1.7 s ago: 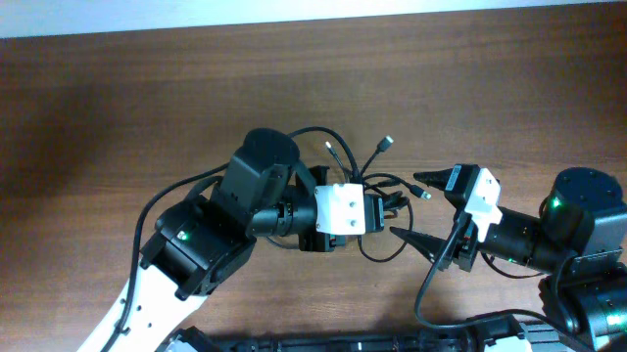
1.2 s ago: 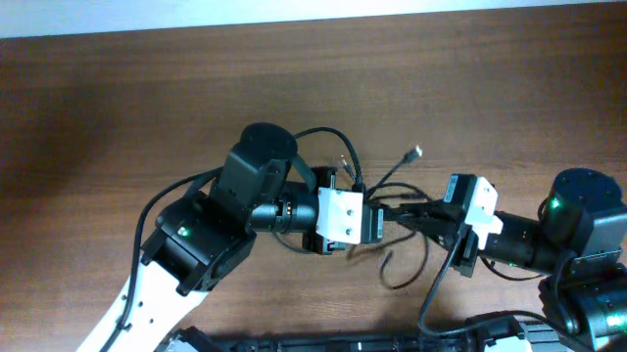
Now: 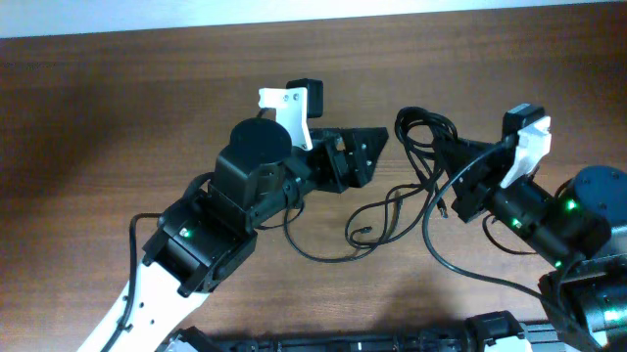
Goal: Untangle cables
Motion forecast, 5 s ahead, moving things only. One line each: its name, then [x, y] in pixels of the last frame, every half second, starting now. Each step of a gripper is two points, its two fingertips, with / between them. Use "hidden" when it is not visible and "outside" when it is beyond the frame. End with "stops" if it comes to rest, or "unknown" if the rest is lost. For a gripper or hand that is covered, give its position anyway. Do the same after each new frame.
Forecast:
black cable 1: [409, 171] [407, 162] [398, 161] [394, 162] [392, 161] [372, 171] [367, 173] [365, 172] [366, 169] [364, 168] [364, 175]
black cable 2: [372, 198] [372, 190] [364, 188] [362, 188] [361, 187] [347, 194] stops
black cable 3: [397, 188] [393, 180] [384, 178] [381, 179] [381, 178] [360, 186] [356, 187] stops
robot's left gripper: [342, 133]/[387, 132] [353, 148]/[385, 122] [375, 144]/[398, 120] [386, 132]/[397, 122] [390, 126]/[390, 126] [372, 137]/[372, 137] [362, 135]/[362, 135] [360, 134]/[360, 134] [359, 132]/[359, 132] [346, 125]/[346, 125] [362, 135]/[362, 135]
robot's right gripper: [438, 139]/[439, 139] [437, 130]/[437, 130] [421, 124]/[421, 124] [415, 129]/[416, 129] [411, 131]/[412, 130] [399, 150]/[427, 127] [395, 169]/[406, 152] [392, 158]/[392, 158] [428, 145]/[429, 145] [409, 148]/[427, 138] [393, 154]/[399, 146]

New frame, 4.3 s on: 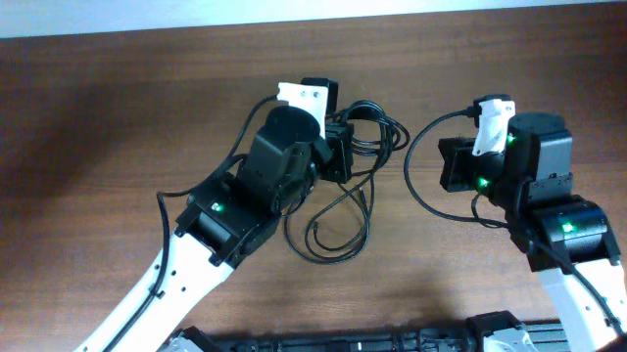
black cable 1: [363, 166] [364, 173] [364, 176] [371, 172] [376, 168] [368, 165] [360, 162] [361, 163] [364, 161] [361, 158] [356, 158]
black cable 3: [354, 186] [354, 188] [355, 191] [360, 192] [365, 193] [359, 192] [354, 191] [363, 192] [368, 190] [363, 190] [356, 190]
robot's left gripper: [350, 127]/[350, 127] [356, 131]/[356, 131] [363, 136]/[363, 136] [369, 141]/[369, 141] [352, 136]/[352, 136] [315, 125]/[315, 125] [319, 131]/[319, 131] [338, 141]/[338, 141] [340, 142]/[340, 142] [337, 139]/[337, 139] [333, 137]/[333, 137]
robot's right gripper: [439, 143]/[440, 143] [387, 165]/[404, 141] [404, 142]/[405, 142] [429, 145]/[430, 145] [424, 154]/[424, 154] [409, 139]/[436, 132] [384, 149]/[406, 122] [385, 142]/[395, 127] [395, 128]/[395, 127] [437, 121]/[437, 121] [398, 136]/[434, 118]

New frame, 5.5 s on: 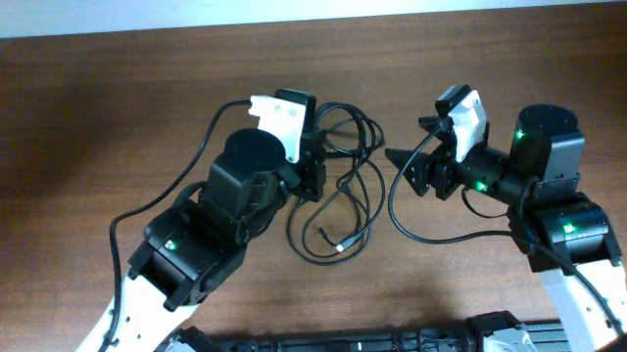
black cable 1: [346, 164] [351, 166] [355, 170] [353, 165] [356, 156] [360, 147] [353, 165] [350, 174] [355, 158] [353, 162] [362, 166]
black cable 2: [333, 191] [335, 194] [340, 196] [334, 195] [332, 193] [330, 191] [328, 188] [328, 181] [330, 168] [331, 162] [338, 161]
black cable 3: [347, 188] [353, 190] [355, 195] [349, 191] [344, 189] [340, 186] [338, 181] [336, 173] [333, 161] [332, 158] [346, 159]
robot's left gripper: [321, 131]/[321, 131] [330, 136]/[330, 136] [340, 141]/[340, 141] [310, 141]/[310, 141] [290, 137]/[290, 137] [290, 138]/[290, 138] [285, 133]/[285, 133] [297, 124]/[297, 124] [306, 105]/[306, 105] [288, 106]/[288, 106] [309, 102]/[309, 102]
robot's right gripper: [388, 153]/[417, 124] [381, 159]/[401, 126] [391, 142]/[391, 142] [393, 134]/[393, 133] [394, 124]/[394, 123] [413, 109]/[413, 109] [411, 111]/[444, 112] [387, 138]/[418, 121] [419, 157]/[460, 157] [398, 149]/[433, 133] [381, 164]/[408, 128]

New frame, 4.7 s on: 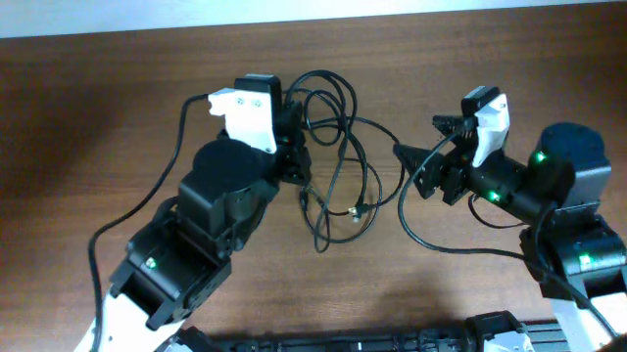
black cable 1: [351, 169] [370, 163] [385, 158] [373, 161] [368, 154] [375, 140] [400, 142] [420, 122] [412, 148] [393, 158] [377, 160]
black cable 2: [331, 162] [343, 159] [357, 164] [357, 171] [360, 165] [369, 153] [387, 165] [411, 152] [408, 162] [383, 178] [360, 191]
black cable 3: [332, 159] [355, 158] [372, 163] [369, 173] [373, 168] [380, 151] [396, 151] [417, 128] [413, 157] [405, 173] [399, 179]
robot's left gripper: [297, 104]/[297, 104] [326, 102]/[326, 102] [348, 106]/[348, 106] [353, 104]/[358, 105] [305, 110]/[355, 116] [265, 130]/[324, 130] [267, 132]/[327, 133] [267, 132]/[328, 133] [272, 133]/[332, 133] [272, 133]/[332, 133] [263, 134]/[323, 133]
robot's right gripper: [397, 147]/[431, 121] [374, 163]/[397, 128] [378, 152]/[384, 142] [378, 157]/[378, 157] [382, 153]/[383, 153] [393, 140]/[393, 140] [421, 130]/[424, 130] [450, 107]/[450, 107] [431, 126]/[432, 125] [423, 116]/[437, 110] [408, 125]/[449, 112]

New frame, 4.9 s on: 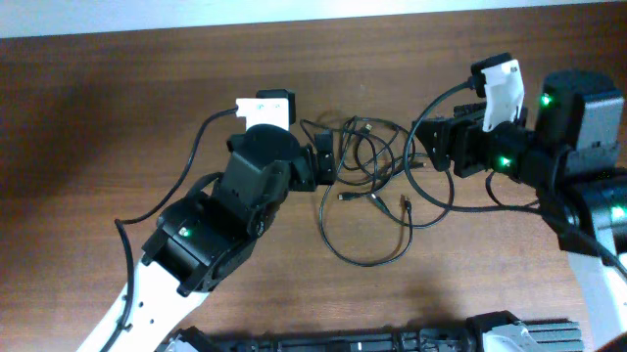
black cable 1: [377, 160] [377, 160] [377, 160] [376, 153] [443, 98] [452, 77] [460, 56] [465, 44] hidden hidden hidden
black cable 2: [360, 191] [360, 191] [360, 191] [359, 190] [377, 166] [379, 185] [381, 204] [382, 215] stops
black cable 3: [399, 179] [399, 179] [399, 179] [401, 179] [434, 168] [426, 178] [418, 188] [413, 195] stops
robot's left gripper: [270, 133]/[330, 133] [207, 144]/[266, 132] [202, 147]/[261, 135] stops
robot's right gripper: [414, 125]/[451, 112] [379, 133]/[412, 129] [350, 156]/[351, 156] [379, 123]/[379, 123] [478, 54]/[478, 53] outside outside outside outside outside outside

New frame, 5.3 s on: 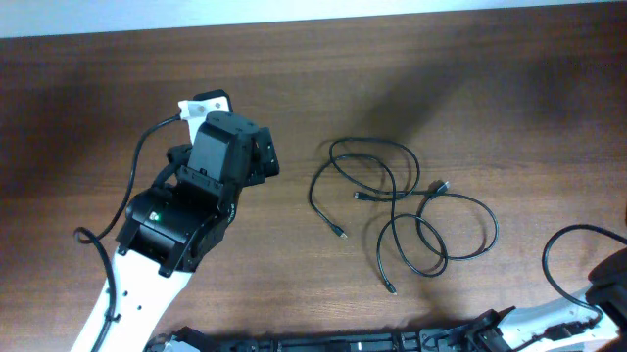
black cable 1: hidden hidden [619, 225] [621, 232] [618, 259] [617, 256] [617, 256] [617, 256] [617, 256] [617, 256] hidden
black cable 2: [382, 215] [382, 215] [382, 215] [382, 215] [382, 215] [382, 215] [382, 217] [377, 210] [399, 164] [465, 88] [591, 108]
robot's right gripper: outside outside outside [567, 92]/[608, 121] [416, 148]/[457, 154] [366, 197]/[395, 195] [368, 207]/[397, 207] [372, 219]/[373, 219] [401, 133]/[401, 133] [496, 17]/[496, 17] outside

